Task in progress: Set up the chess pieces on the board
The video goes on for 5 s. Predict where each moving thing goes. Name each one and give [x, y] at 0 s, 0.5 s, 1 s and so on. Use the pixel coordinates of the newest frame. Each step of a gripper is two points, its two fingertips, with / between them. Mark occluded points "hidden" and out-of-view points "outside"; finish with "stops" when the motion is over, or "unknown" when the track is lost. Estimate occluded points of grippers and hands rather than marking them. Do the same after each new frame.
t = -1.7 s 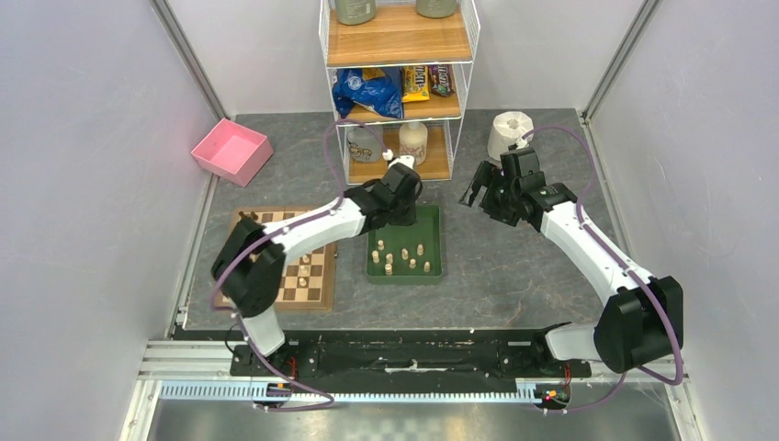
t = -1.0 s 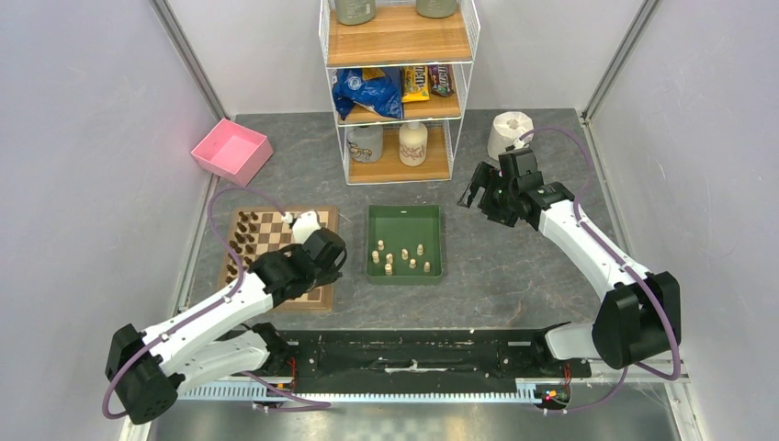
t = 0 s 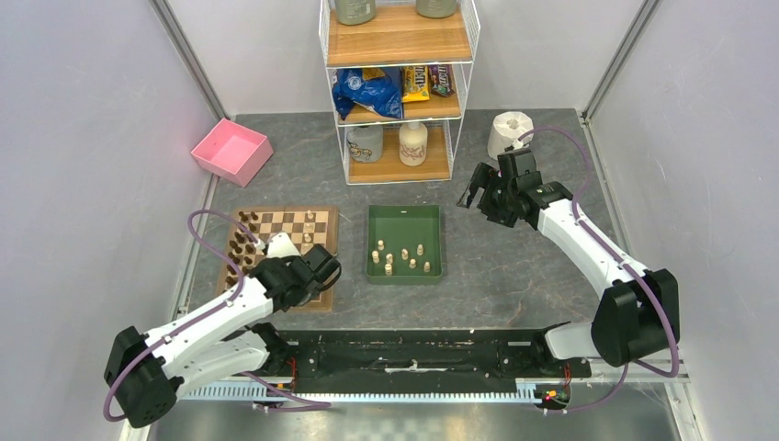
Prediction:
robot's left gripper: [308, 289]/[309, 288] [303, 290]/[304, 289] [300, 291]/[301, 291] [298, 293]/[303, 289] [297, 294]/[302, 289] [296, 295]/[302, 290] [291, 287]/[309, 273] [269, 249]/[302, 232] [258, 241]/[291, 225] stops
robot's right gripper: [459, 203]/[487, 216] [459, 203]/[487, 216] [459, 203]/[487, 216] [459, 203]/[487, 216] [459, 204]/[487, 217] [459, 204]/[487, 217] [458, 204]/[486, 217] [419, 210]/[444, 211] [387, 234]/[407, 230] [377, 243]/[394, 238] [378, 243]/[392, 239]

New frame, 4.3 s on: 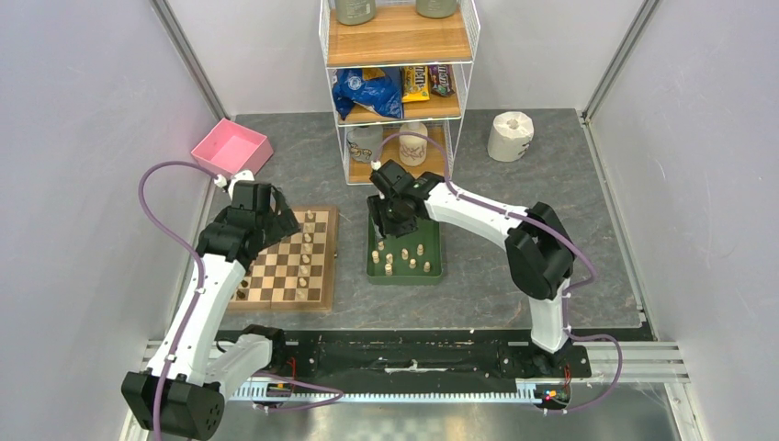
robot's right gripper: [378, 240]/[396, 235] [378, 243]/[393, 240] [378, 244]/[392, 240] [378, 244]/[392, 240] [379, 243]/[391, 240] [378, 244]/[388, 241] [381, 243]/[385, 242] [377, 233]/[380, 232] [344, 205]/[347, 204] [338, 213]/[340, 212] [369, 219]/[372, 218]

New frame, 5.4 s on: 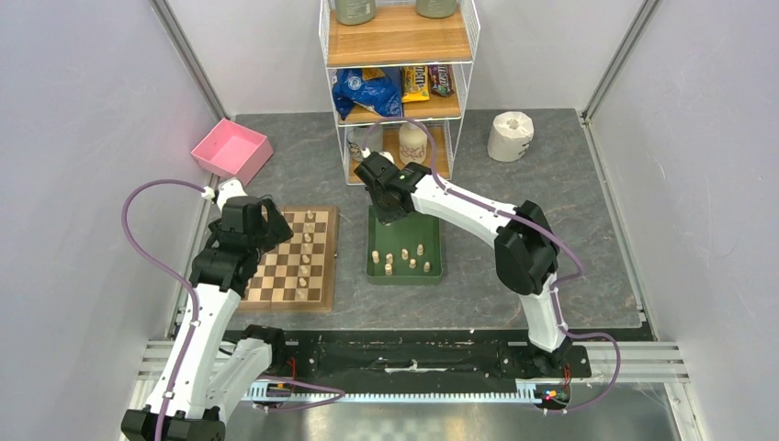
robot's left gripper: [250, 241]/[282, 224] [255, 240]/[287, 224] [261, 240]/[292, 225] [269, 238]/[300, 225] [320, 210]/[351, 206] [375, 226]/[398, 229] [386, 229]/[402, 232] [388, 230]/[398, 231] [391, 232]/[393, 232] [379, 208]/[381, 208] [337, 209]/[339, 209]
robot's right gripper: [387, 220]/[390, 219] [389, 229]/[392, 228] [388, 233]/[392, 231] [382, 234]/[395, 230] [423, 196]/[445, 196] [462, 196]/[483, 201] [460, 195]/[480, 200] [460, 196]/[479, 201] [460, 197]/[479, 202] stops

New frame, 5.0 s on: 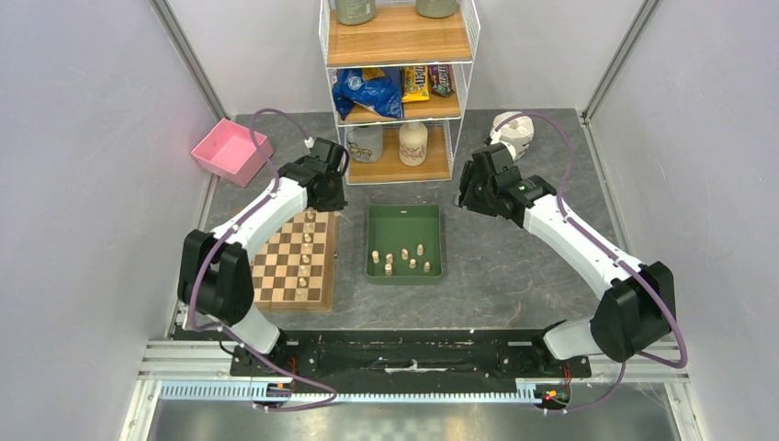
robot's left gripper: [337, 208]/[339, 208] [327, 211]/[330, 210] [326, 215]/[328, 214] [323, 212]/[325, 212] [322, 211]/[324, 211] [318, 212]/[327, 210] [324, 197]/[340, 194] [385, 230]/[403, 233] [399, 241]/[414, 244] [401, 245]/[413, 248] [402, 248]/[414, 250]
robot's right gripper: [455, 200]/[474, 205] [454, 201]/[473, 206] [452, 202]/[472, 207] [452, 204]/[471, 209] [451, 204]/[471, 209] [451, 204]/[471, 209] [451, 204]/[471, 209] [452, 206]/[472, 212] [452, 207]/[475, 214] [451, 209]/[481, 218] [450, 209]/[482, 219]

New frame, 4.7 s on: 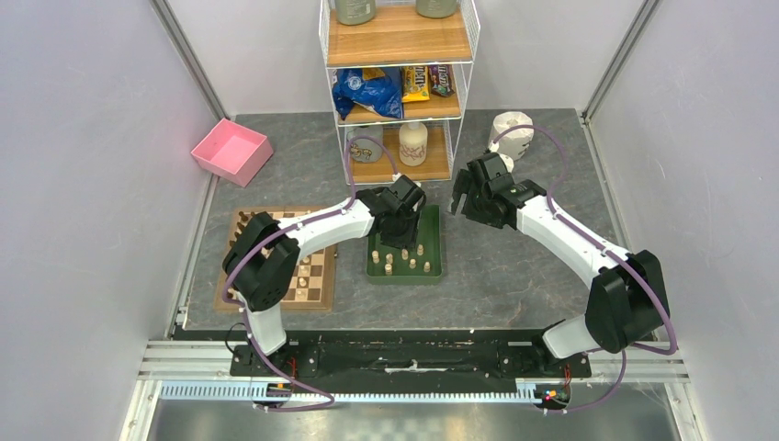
light wooden chess piece: [404, 255] [404, 255] [404, 255] hidden hidden [323, 228] stops
robot's left gripper: [402, 246]/[414, 249] [401, 251]/[413, 253] [405, 252]/[408, 252] [404, 228]/[407, 228] [338, 204]/[342, 203] [325, 223]/[328, 222] [320, 224]/[323, 224] [320, 222]/[323, 222] [316, 225]/[326, 223] [313, 205]/[331, 201] [385, 224]/[413, 229]

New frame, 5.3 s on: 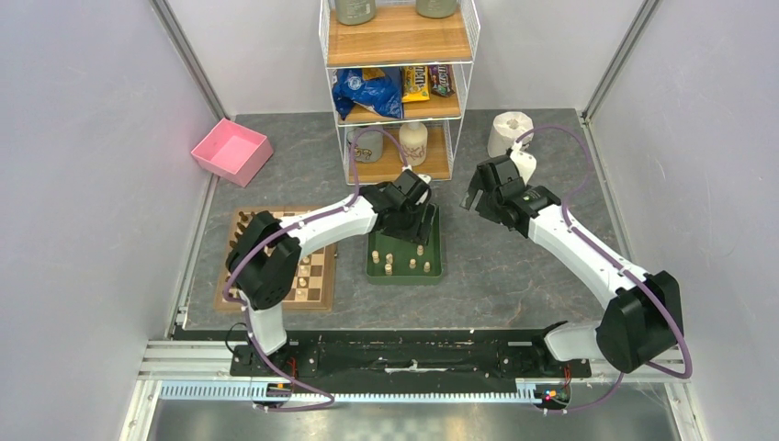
light wooden chess piece: [420, 250] [420, 250] [420, 250] [416, 243] [403, 217] hidden [323, 240] [321, 239] [321, 236] [321, 236] hidden
robot's left gripper: [403, 236]/[427, 242] [411, 244]/[426, 247] [416, 244]/[424, 247] [418, 245]/[421, 245] [389, 201]/[392, 201] [328, 234]/[331, 234] [321, 237]/[324, 237] [319, 236]/[322, 236] [317, 233]/[320, 232] [318, 231]/[321, 231] [311, 231]/[324, 229]

